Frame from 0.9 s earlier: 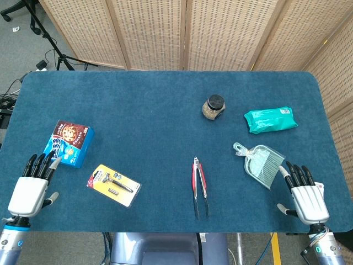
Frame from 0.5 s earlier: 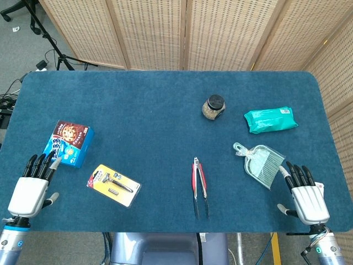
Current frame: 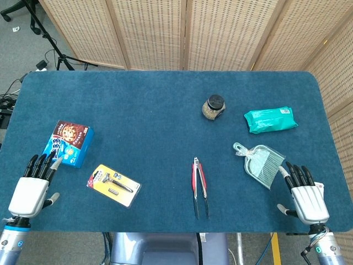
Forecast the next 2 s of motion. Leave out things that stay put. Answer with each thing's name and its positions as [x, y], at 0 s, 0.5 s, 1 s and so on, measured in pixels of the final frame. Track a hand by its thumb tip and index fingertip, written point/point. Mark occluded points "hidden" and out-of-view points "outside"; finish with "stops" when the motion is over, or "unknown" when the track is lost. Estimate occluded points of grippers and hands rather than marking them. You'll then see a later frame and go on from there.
right robot hand: [278, 205]/[280, 167] [279, 204]/[280, 166] [282, 198]/[282, 160] [274, 188]/[268, 159] [267, 194]/[258, 168]

